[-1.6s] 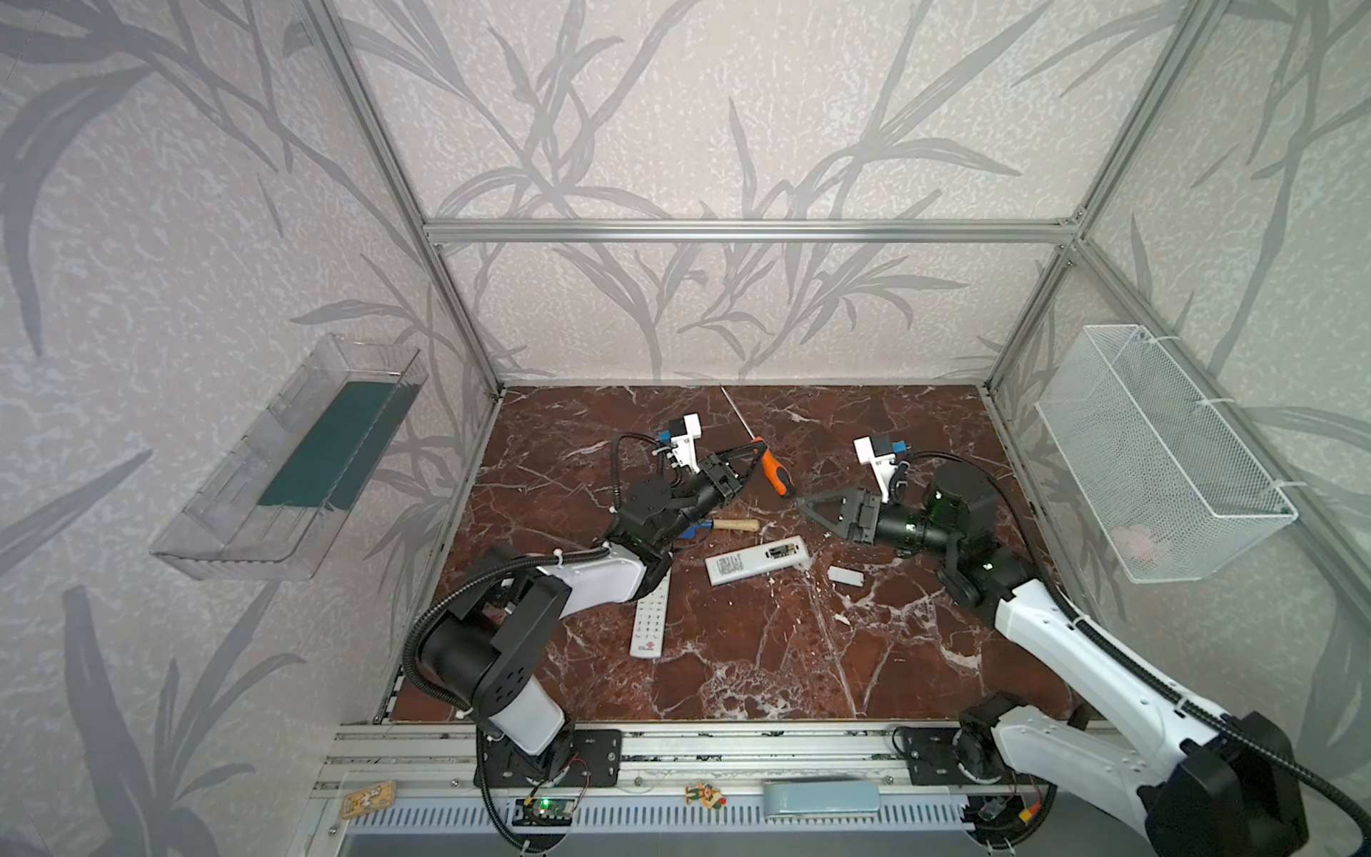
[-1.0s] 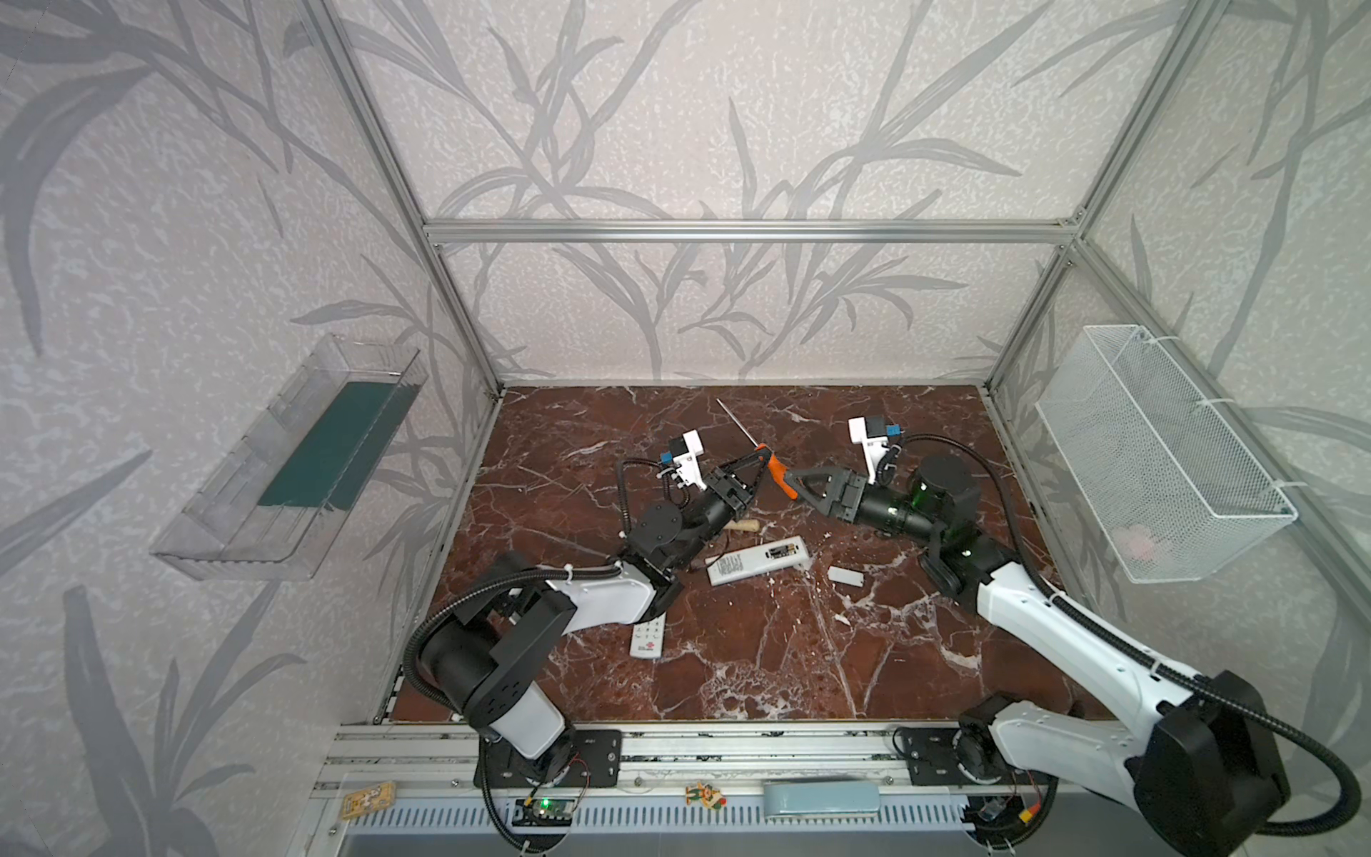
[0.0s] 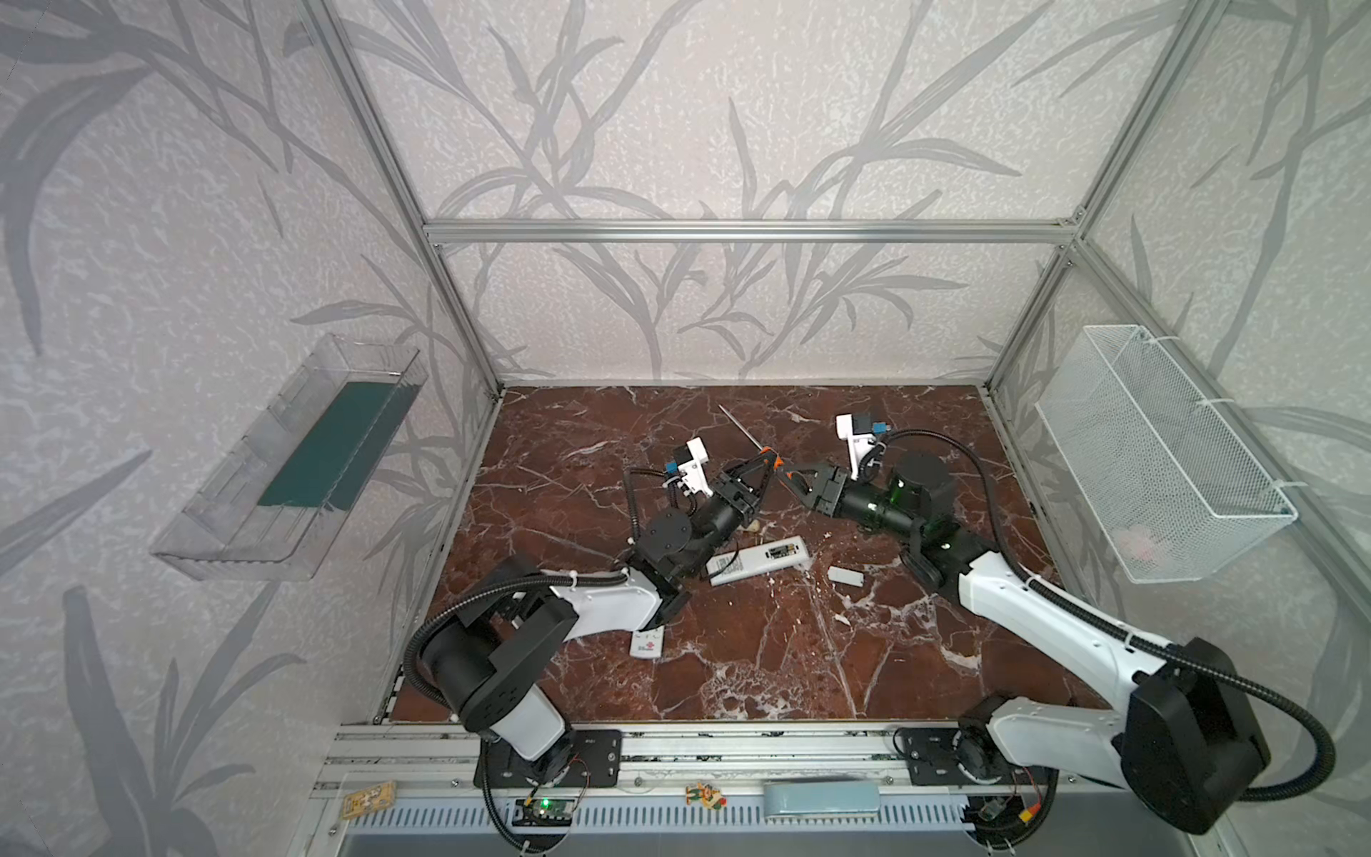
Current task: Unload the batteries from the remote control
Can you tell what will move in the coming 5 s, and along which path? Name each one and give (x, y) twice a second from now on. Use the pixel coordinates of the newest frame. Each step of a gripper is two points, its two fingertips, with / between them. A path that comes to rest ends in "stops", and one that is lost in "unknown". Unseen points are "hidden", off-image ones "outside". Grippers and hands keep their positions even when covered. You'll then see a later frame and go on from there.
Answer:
orange-handled screwdriver: (771, 456) (800, 455) (827, 461) (851, 496) (858, 523) (831, 536) (812, 545) (799, 549) (788, 551) stops
robot's left gripper: (774, 458)/(774, 454) (774, 459)/(774, 454) (749, 499)/(757, 483) (687, 496)/(738, 517) (683, 532)/(711, 583) (675, 530)/(695, 580) (723, 512)/(734, 559) (758, 529)/(760, 561) (758, 557)/(758, 559) (753, 545)/(753, 547) (758, 562)/(758, 564)
robot's right gripper: (778, 468)/(788, 471) (779, 467)/(786, 469) (844, 464)/(855, 469) (867, 513)/(882, 515) (864, 528)/(878, 531) (847, 534)/(860, 540) (818, 547)/(829, 552) (802, 552)/(813, 556) (799, 547)/(809, 552) (805, 558)/(824, 535) (795, 544)/(804, 509)

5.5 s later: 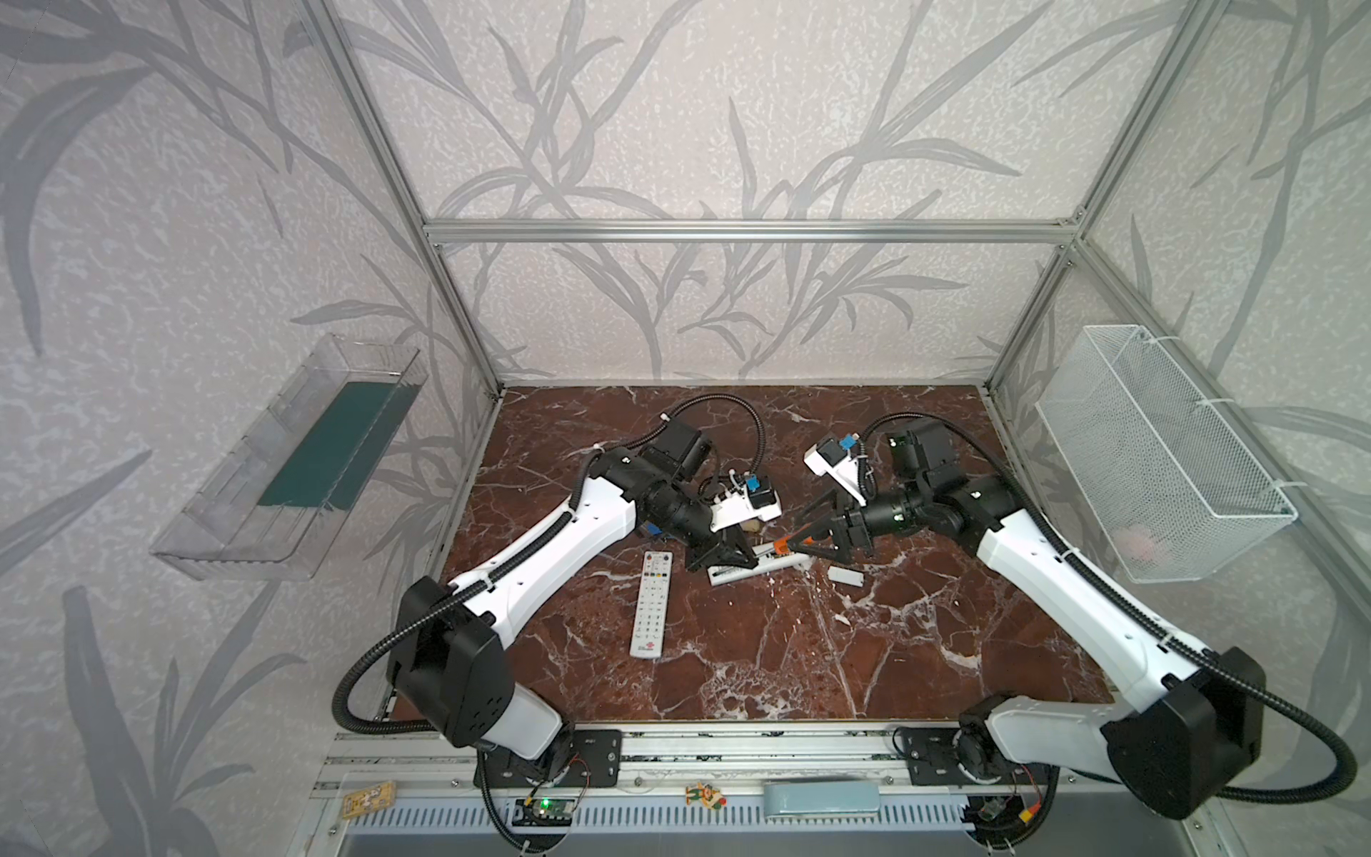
orange-handled screwdriver: (782, 546) (784, 546) (801, 528) (820, 515) (840, 511) (848, 512) (848, 514) (850, 516) (855, 516) (855, 557) (843, 572)
white remote with open battery compartment: (758, 559) (758, 559) (758, 559) (758, 559) (758, 559) (758, 559) (758, 559) (758, 557) (748, 568) (745, 589) (747, 592)
robot's left gripper: (756, 563)/(757, 565) (756, 563)/(756, 565) (755, 544)/(759, 568) (724, 530)/(738, 583) (720, 547)/(727, 594) (732, 537)/(736, 578) (725, 549)/(730, 585) (726, 553)/(731, 574) (716, 564)/(720, 587) (714, 582)/(715, 606) (714, 586)/(715, 610)
robot's right gripper: (789, 547)/(792, 524) (787, 543)/(791, 531) (791, 538)/(794, 529) (830, 500)/(841, 495) (842, 504)/(854, 498) (846, 509)/(858, 504) (844, 511)/(856, 506) (845, 513)/(857, 508) (854, 512)/(865, 508) (855, 548)/(868, 545) (845, 571)/(858, 568)

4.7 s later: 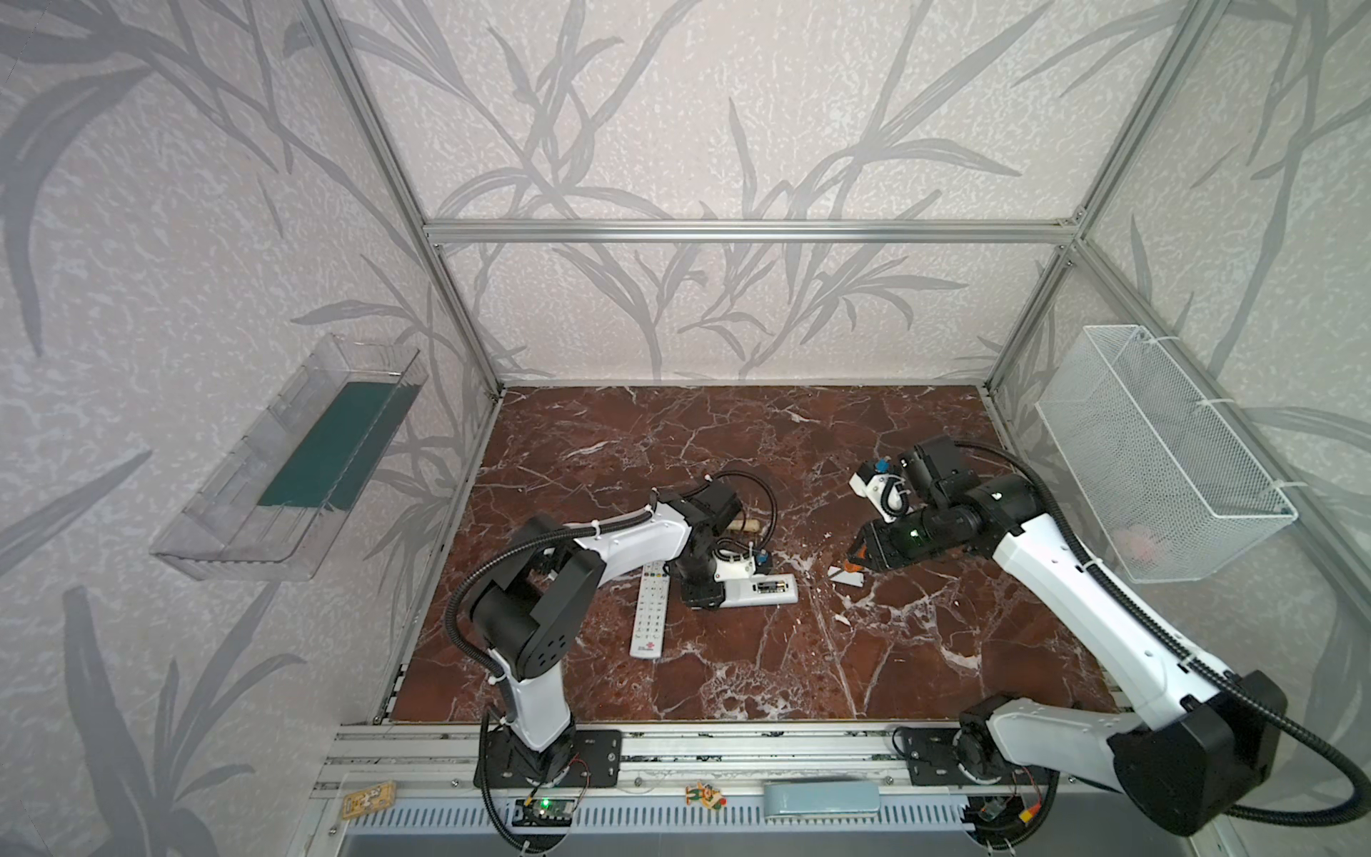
robot's right gripper: (849, 558)/(862, 555) (838, 570)/(850, 568) (832, 556)/(845, 555) (826, 557)/(839, 557) (822, 561)/(835, 562) (826, 566)/(839, 570) stops

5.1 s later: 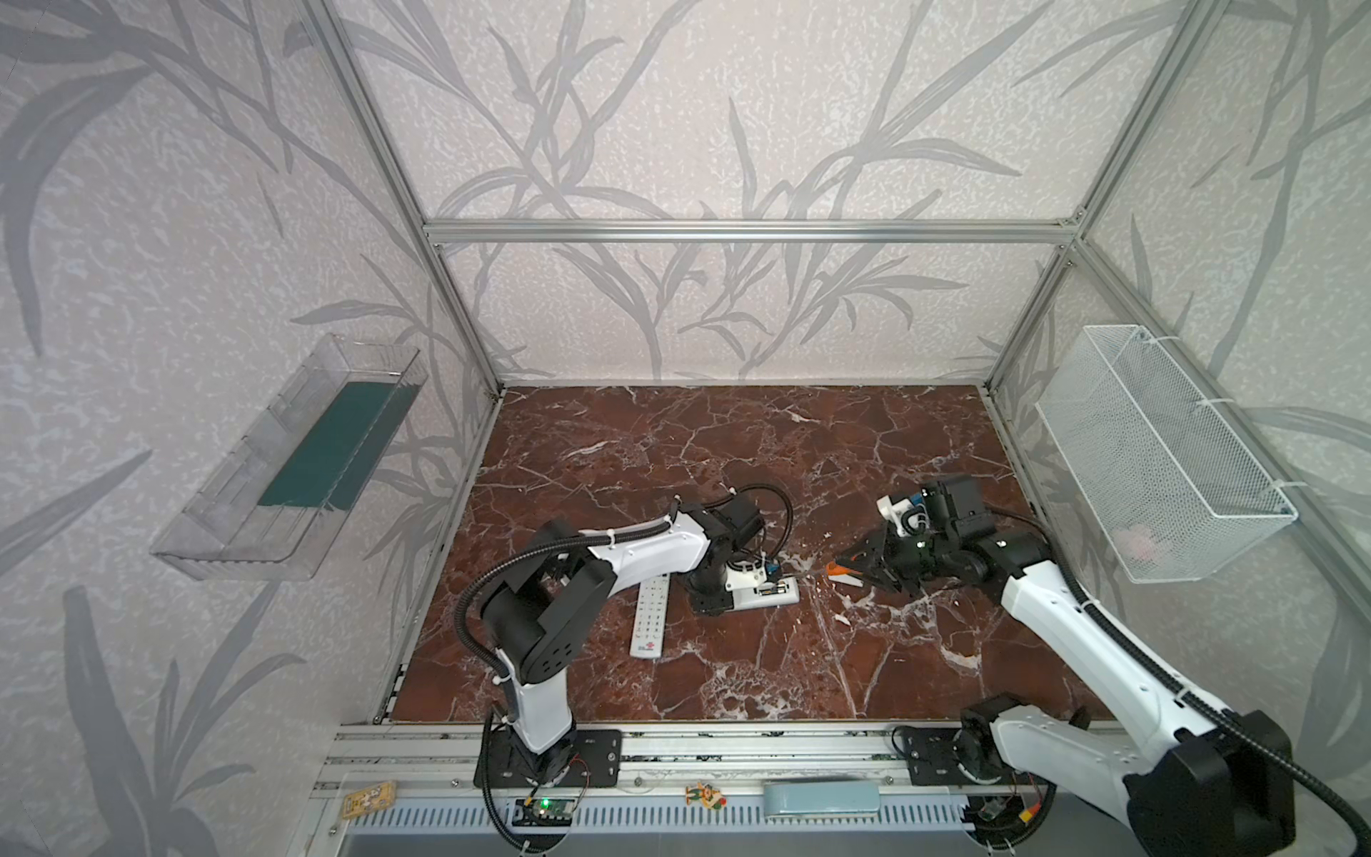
orange-handled screwdriver: (835, 572) (842, 556) (829, 546) (827, 551) (825, 551) (825, 546) (825, 544) (821, 524) (850, 509) (857, 555) (850, 591)
white remote with open battery compartment: (748, 596) (780, 588) (801, 596) (801, 597) (801, 602) (809, 584) (814, 574) (799, 559) (767, 603) (750, 604) (756, 606)
robot's left gripper: (712, 589)/(715, 613) (748, 590)/(757, 609) (772, 617)/(786, 619) (779, 624)/(792, 616) (785, 629)/(796, 617) (806, 597)/(813, 579) (810, 588)/(816, 571) (794, 564)/(810, 560) (728, 606)/(738, 629) (714, 596)/(717, 622) (721, 599)/(724, 625)
robot's right gripper: (837, 560)/(846, 569) (850, 537)/(861, 542) (826, 538)/(839, 540) (821, 545)/(835, 546) (819, 541)/(832, 541) (817, 539)/(830, 539) (817, 538)/(830, 538) (817, 519)/(831, 519) (850, 504)/(863, 506) (849, 556)/(862, 558) (847, 584)/(859, 589)

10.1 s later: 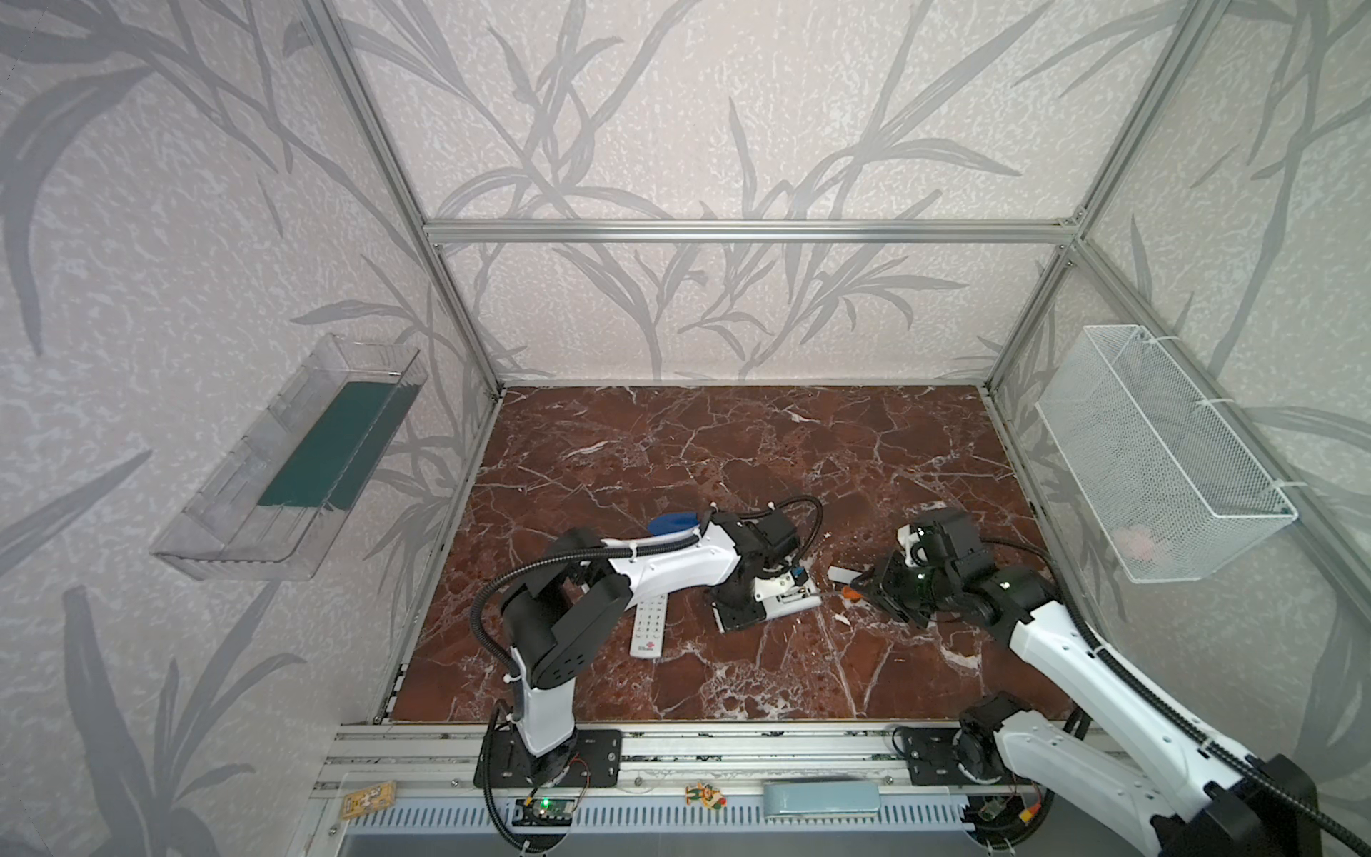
orange-handled screwdriver: (850, 593) (848, 597) (848, 593) (847, 592) (838, 598) (838, 590) (838, 592) (838, 592) (841, 583) (847, 573) (860, 556)
robot's left gripper: (734, 603)/(742, 628) (736, 608)/(748, 630) (739, 613)/(752, 635) (742, 617)/(754, 638) (744, 614)/(755, 634) (744, 614)/(756, 632) (742, 625)/(755, 642) (744, 628)/(756, 643) (744, 630)/(757, 645) (740, 626)/(751, 645) (727, 612)/(737, 635)
robot's right gripper: (853, 584)/(864, 594) (852, 587)/(861, 598) (852, 588)/(862, 598) (847, 586)/(858, 595) (838, 590)/(848, 598) (839, 581)/(851, 587) (839, 581)/(851, 587) (838, 581)/(850, 588) (837, 574)/(849, 579) (844, 564)/(856, 569) (864, 548)/(875, 552)

